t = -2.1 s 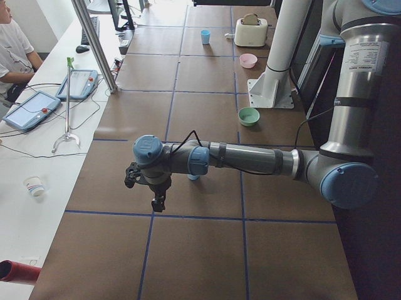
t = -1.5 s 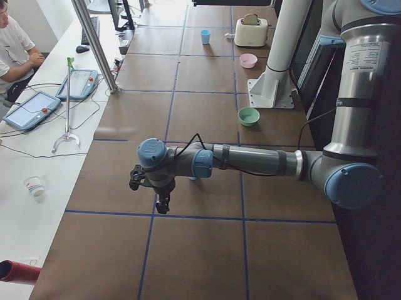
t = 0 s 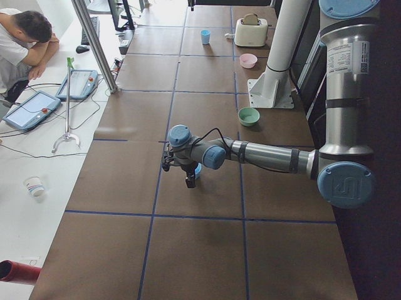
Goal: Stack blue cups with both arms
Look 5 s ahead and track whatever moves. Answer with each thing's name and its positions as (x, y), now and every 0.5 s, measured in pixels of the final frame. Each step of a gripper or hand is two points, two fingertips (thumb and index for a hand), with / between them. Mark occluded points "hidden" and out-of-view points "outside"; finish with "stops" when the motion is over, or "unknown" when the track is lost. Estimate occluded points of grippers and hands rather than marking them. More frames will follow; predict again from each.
blue cup: (194, 170) (194, 170) (194, 169) (179, 130) (180, 112) (184, 95) (186, 85) stops
robot's left gripper: (194, 186)/(196, 169) (194, 180)/(195, 166) (194, 174)/(194, 169) (180, 139)/(180, 138) (185, 96)/(185, 95) (187, 89)/(187, 89) (187, 90)/(187, 89) (189, 89)/(189, 88) (187, 89)/(187, 83) (184, 91)/(183, 79) (184, 92)/(183, 80)
robot's right gripper: (192, 11)/(189, 7) (192, 11)/(190, 7) (193, 11)/(190, 7) (192, 11)/(190, 8) (192, 12)/(189, 8) (192, 12)/(189, 9) (192, 13)/(189, 9) (192, 13)/(189, 9) (192, 13)/(189, 10) (200, 17)/(198, 13) (204, 29)/(203, 24)

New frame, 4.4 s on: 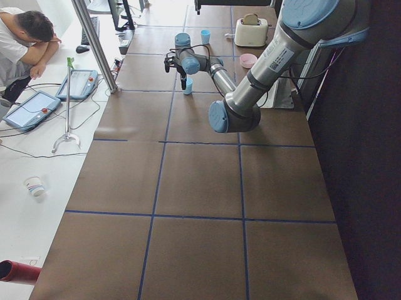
blue cup: (206, 37) (206, 37) (206, 37) (206, 37) (200, 39) (194, 42) hidden hidden (187, 82) stops
robot's right gripper: (197, 14)/(195, 11) (203, 27)/(203, 22) (205, 32)/(204, 27) (204, 35)/(204, 32) (200, 34)/(199, 34) (188, 42)/(188, 42) (183, 59)/(183, 59) (182, 66)/(183, 66) (183, 69)/(183, 68) (182, 69)/(182, 69) (181, 72)/(182, 69)

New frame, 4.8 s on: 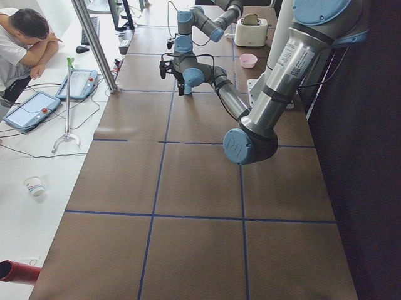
hand on the left: (56, 37)/(62, 41) (56, 37)/(62, 42) (55, 37)/(60, 40) (52, 35)/(54, 32) (48, 33)/(50, 28) (46, 31)/(47, 27) (43, 30)/(45, 26) (46, 33)/(48, 28) stops
robot's left gripper: (181, 95)/(180, 81) (180, 102)/(179, 88) (171, 137)/(175, 121) (156, 180)/(165, 162) (153, 207)/(164, 186) (155, 212)/(164, 191) (158, 206)/(166, 185) (160, 207)/(168, 186) (164, 213)/(172, 192) (169, 214)/(177, 192) (169, 212)/(177, 191)
robot's right gripper: (181, 70)/(181, 69) (179, 66)/(181, 62) (178, 33)/(179, 28) (182, 13)/(181, 8) (189, 8)/(187, 4) (191, 8)/(191, 4) (189, 6)/(188, 1) stops

